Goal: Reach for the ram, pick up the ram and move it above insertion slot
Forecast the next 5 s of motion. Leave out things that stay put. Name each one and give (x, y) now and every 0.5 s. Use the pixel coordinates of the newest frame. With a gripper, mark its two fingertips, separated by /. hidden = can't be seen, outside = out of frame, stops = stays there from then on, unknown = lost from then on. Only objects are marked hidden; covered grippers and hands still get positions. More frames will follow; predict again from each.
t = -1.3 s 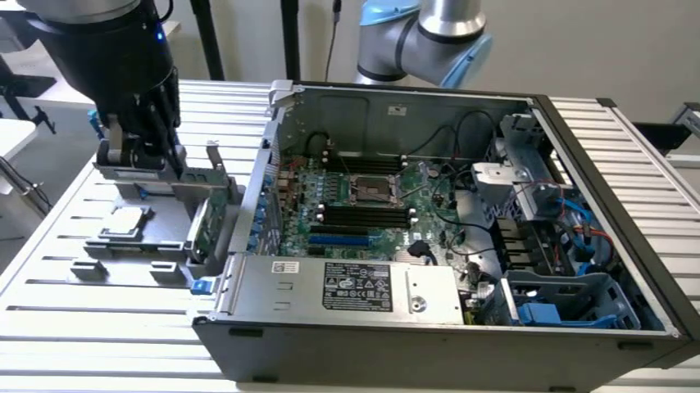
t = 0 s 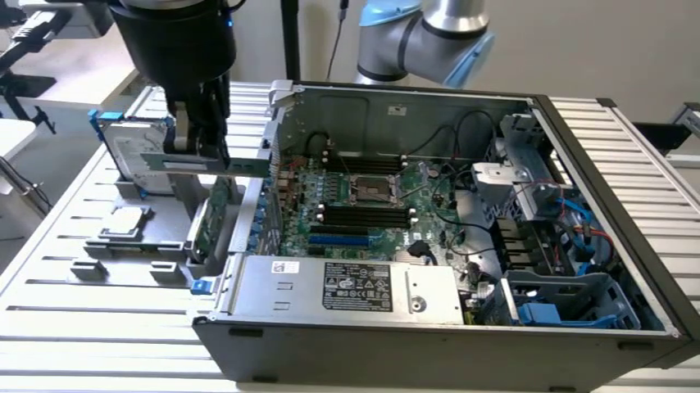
green RAM stick: (206, 165) (227, 163) (247, 160) (266, 156) (282, 151) (299, 146) (313, 141) (326, 136) (339, 131) (349, 129) (359, 127)
gripper: (223, 166)/(222, 168) (243, 163)/(242, 166) (262, 161)/(262, 163) (281, 157)/(281, 160) (299, 154)/(299, 156) (315, 149)/(314, 151) (326, 143)/(326, 145) (338, 137)/(338, 139) (350, 132)/(351, 134) (367, 130)/(367, 132) (384, 129)/(385, 131)

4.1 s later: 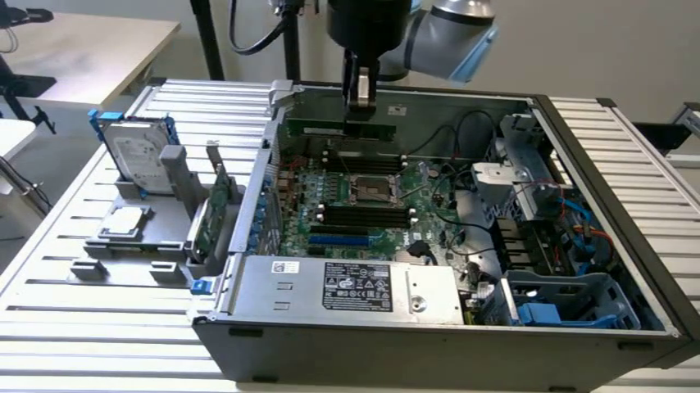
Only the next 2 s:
green RAM stick: (341, 130) (351, 128) (361, 126) (371, 125) (380, 123)
gripper: (354, 132)/(354, 134) (370, 130)/(371, 132) (387, 128)/(387, 130) (392, 126)/(393, 128) (392, 126)/(393, 128)

